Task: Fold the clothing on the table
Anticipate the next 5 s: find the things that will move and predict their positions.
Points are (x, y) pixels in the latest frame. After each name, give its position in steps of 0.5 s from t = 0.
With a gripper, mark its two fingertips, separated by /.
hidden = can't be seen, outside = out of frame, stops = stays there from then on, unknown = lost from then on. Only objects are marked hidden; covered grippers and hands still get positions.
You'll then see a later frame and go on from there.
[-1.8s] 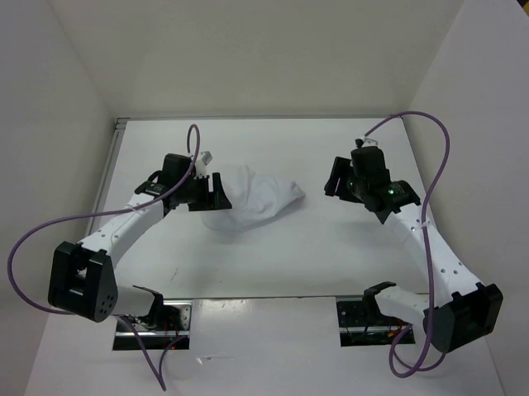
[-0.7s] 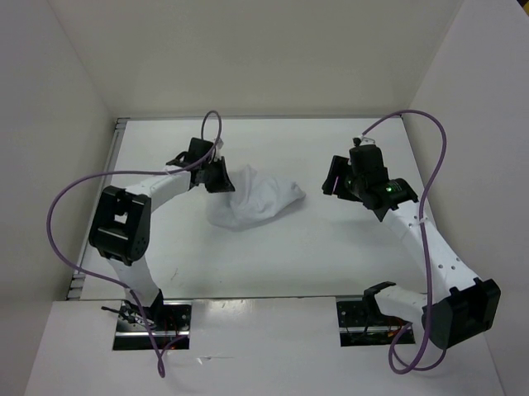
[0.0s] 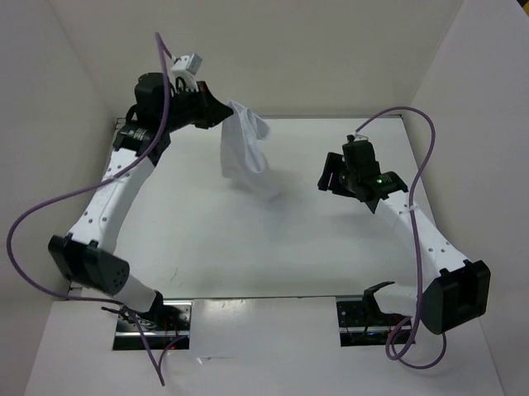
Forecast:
white cloth garment: (246, 148) (242, 172) (241, 185) (240, 187) (240, 188) (241, 189) (240, 189) (240, 181) (276, 191) (300, 221) (303, 226)
robot's left gripper: (232, 111)/(232, 111) (236, 137)/(236, 137) (187, 142)/(200, 139) (193, 160)/(206, 156) (192, 163)/(205, 159) (195, 164)/(207, 161) (195, 164)/(207, 160) (194, 164)/(206, 160) (193, 164)/(205, 160) (195, 166)/(207, 162) (197, 172)/(209, 168)
robot's right gripper: (319, 183)/(338, 187) (319, 182)/(337, 187) (280, 197)/(294, 196) (251, 209)/(262, 207) (251, 211)/(251, 211) (243, 162)/(248, 161) (237, 207)/(249, 203) (236, 170)/(236, 170) (263, 124)/(269, 123) (270, 182)/(288, 178) (281, 208)/(294, 207)

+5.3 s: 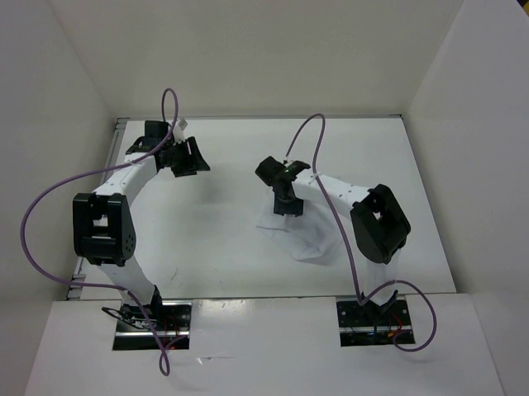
white cloth garment: (303, 226) (277, 184) (252, 142) (267, 166) (291, 206) (291, 206) (291, 206) (283, 192) (274, 166) (266, 135) (260, 167)
robot's left gripper: (197, 172)/(209, 168) (198, 173)/(210, 169) (198, 173)/(209, 169) (195, 173)/(206, 169) (206, 179)/(216, 175) (238, 203)/(247, 201) (256, 215)/(262, 214) (258, 216)/(258, 216) (236, 177)/(236, 177) (231, 112)/(231, 112) (218, 141)/(218, 141)
robot's right gripper: (285, 214)/(296, 214) (288, 218)/(288, 218) (254, 107)/(254, 107) (280, 156)/(280, 156) (317, 248)/(317, 248) (322, 250)/(322, 250) (322, 249)/(322, 249) (325, 236)/(325, 236) (329, 190)/(329, 190) (325, 125)/(325, 125) (323, 146)/(323, 146)

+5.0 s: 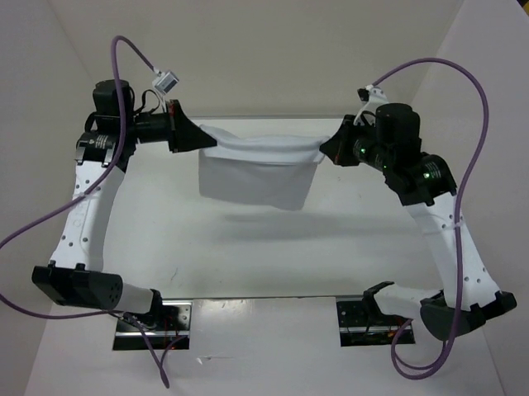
white cloth garment: (260, 167) (272, 138) (267, 154) (270, 219) (270, 219) (266, 213) (265, 200) (267, 195) stops
robot's left gripper: (218, 141)/(218, 141) (227, 120)/(227, 120) (226, 168)/(226, 168) (217, 232)/(230, 226) (229, 227)/(229, 227) (238, 204)/(238, 204) (243, 177)/(243, 177) (224, 173)/(231, 171) (218, 223)/(226, 221) (226, 234)/(234, 232) (228, 245)/(231, 244)
robot's right gripper: (323, 146)/(323, 146) (311, 107)/(311, 107) (307, 183)/(307, 183) (300, 231)/(309, 234) (308, 236)/(308, 236) (295, 218)/(295, 218) (301, 186)/(301, 186) (313, 168)/(320, 170) (322, 182)/(330, 184) (326, 190)/(334, 192) (325, 204)/(332, 206)

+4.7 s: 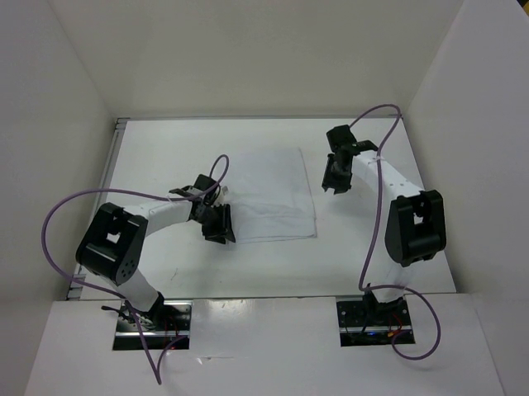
white cloth garment: (267, 195) (267, 195) (267, 195) (267, 195) (267, 195) (267, 195) (267, 195) (267, 195) (270, 167) (269, 180) (267, 201)
robot's left gripper: (226, 242)/(234, 240) (226, 245)/(235, 243) (223, 239)/(234, 237) (221, 242)/(232, 241) (223, 239)/(234, 237) (218, 237)/(229, 235) (226, 238)/(227, 237) (230, 238)/(230, 238) (231, 202)/(231, 202) (226, 217)/(226, 217) (224, 202)/(224, 202)
robot's right gripper: (327, 190)/(335, 192) (323, 211)/(331, 213) (322, 210)/(329, 212) (322, 209)/(330, 211) (317, 220)/(325, 222) (312, 224)/(320, 227) (309, 229)/(316, 232) (311, 234)/(311, 234) (314, 183)/(314, 183) (316, 221)/(316, 221) (312, 208)/(312, 208)

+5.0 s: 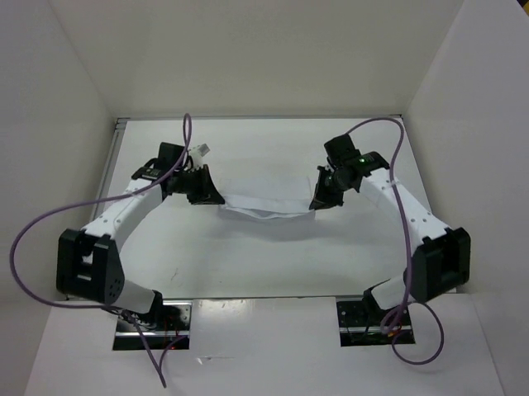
white cloth garment: (267, 201) (265, 198) (264, 195) (264, 194) (263, 194) stops
robot's left gripper: (224, 202)/(224, 202) (222, 196)/(222, 196) (212, 159)/(219, 154) (223, 179)/(224, 178) (224, 200)/(224, 200) (220, 207)/(220, 207) (217, 206)/(218, 206) (213, 198)/(214, 198) (213, 193)/(214, 193) (214, 188)/(215, 188) (222, 189)/(223, 189)
robot's right gripper: (312, 208)/(312, 208) (302, 188)/(302, 188) (309, 157)/(315, 160) (277, 164)/(285, 165) (260, 182)/(266, 182) (262, 173)/(267, 173) (274, 168)/(282, 168) (301, 177)/(312, 177) (303, 188)/(312, 190) (294, 193)/(298, 194) (300, 197)/(300, 197)

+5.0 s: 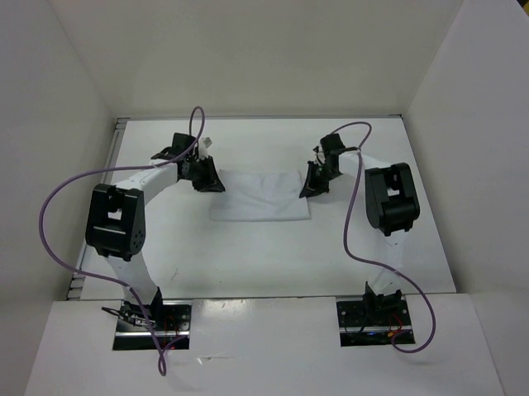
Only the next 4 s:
white cloth garment: (260, 196) (274, 196) (271, 196) (267, 196) (263, 196) (261, 196) (259, 195) stops
robot's left gripper: (222, 190)/(224, 189) (228, 204)/(230, 203) (240, 206)/(242, 206) (241, 206)/(242, 206) (237, 207)/(239, 207) (232, 166)/(234, 166) (240, 192)/(241, 192) (239, 192)/(240, 191) (224, 168)/(232, 168)
robot's right gripper: (302, 197)/(302, 197) (312, 191)/(312, 191) (271, 163)/(271, 163) (251, 191)/(251, 191) (237, 196)/(244, 197) (246, 180)/(248, 180) (256, 210)/(256, 211) (255, 222)/(255, 223) (285, 161)/(295, 163)

